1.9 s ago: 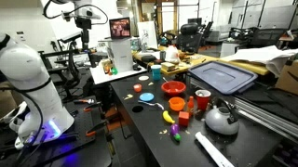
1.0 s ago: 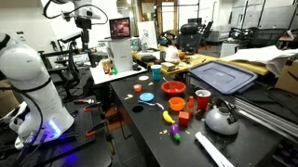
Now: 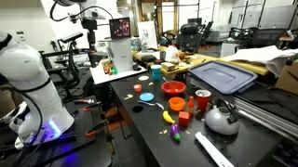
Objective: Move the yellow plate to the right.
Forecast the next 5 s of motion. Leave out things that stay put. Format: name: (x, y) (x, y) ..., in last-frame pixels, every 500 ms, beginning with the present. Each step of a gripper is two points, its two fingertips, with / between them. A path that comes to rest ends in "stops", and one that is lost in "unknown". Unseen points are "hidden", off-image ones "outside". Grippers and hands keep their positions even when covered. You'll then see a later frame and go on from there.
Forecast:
gripper: (93, 51)/(91, 49) (103, 55)/(101, 53) (108, 58)/(106, 56) (110, 57)/(109, 56) (114, 58)/(113, 56) (121, 61)/(120, 59) (128, 65)/(127, 63) (134, 71)/(132, 69) (135, 70)/(133, 68) (135, 70)/(133, 68) (136, 73)/(134, 71)

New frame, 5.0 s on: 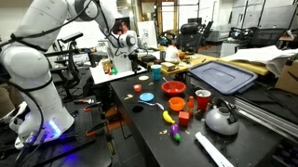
small yellow plate: (143, 78) (143, 78) (143, 78) (143, 78) (143, 78) (143, 78) (143, 78) (143, 79) (141, 80) (138, 81) (137, 81)
gripper: (136, 73)/(134, 71) (137, 76)/(136, 73) (142, 79)/(141, 76) (141, 73)/(141, 70) (142, 74)/(142, 71) (144, 79)/(144, 77) (144, 79)/(144, 76) (143, 78)/(143, 77) (142, 79)/(143, 78) (143, 82)/(145, 82) (143, 83)/(145, 83)

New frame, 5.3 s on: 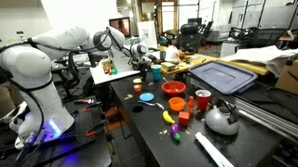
gripper: (142, 81)/(145, 81) (139, 77)/(141, 77) (137, 78)/(138, 77) (137, 79)/(138, 78) (135, 80)/(136, 79) (132, 81)/(134, 81) (131, 81)/(133, 82) (130, 80)/(132, 81) (130, 78)/(132, 79) (132, 81)/(134, 80) (132, 84)/(135, 81)

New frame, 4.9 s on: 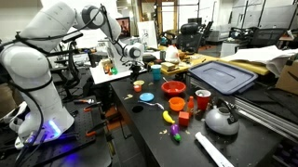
gripper: (132, 84)/(135, 82) (130, 83)/(133, 81) (131, 81)/(134, 79) (134, 84)/(138, 81) (135, 87)/(139, 83) stops

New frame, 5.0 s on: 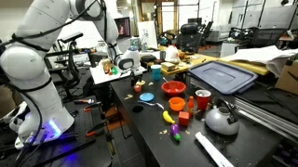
small yellow plate: (140, 83) (140, 83) (141, 82) (142, 80) (142, 77) (142, 77) (140, 73) (142, 67) (145, 63) (144, 64) (143, 67)
gripper: (136, 88)/(140, 82) (138, 87)/(141, 81) (138, 86)/(141, 80) (140, 82)/(141, 80) (141, 78)/(141, 77) (141, 78)/(141, 78) (138, 74)/(138, 74) (141, 68)/(141, 68) (144, 64)/(144, 64) (142, 65)/(142, 65) (142, 65)/(142, 65)

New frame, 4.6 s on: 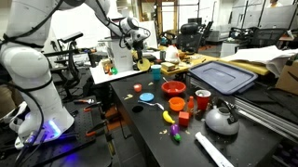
small yellow plate: (143, 64) (143, 67) (145, 74) (146, 82) (148, 89) stops
gripper: (142, 65)/(142, 65) (141, 64)/(141, 64) (132, 63)/(133, 64) (131, 70)/(132, 69) (137, 74)/(138, 72) (142, 75)/(143, 74) (143, 77)/(145, 75) (142, 80)/(145, 79) (141, 82)/(145, 81) (144, 76)/(145, 75) (143, 70)/(142, 70)

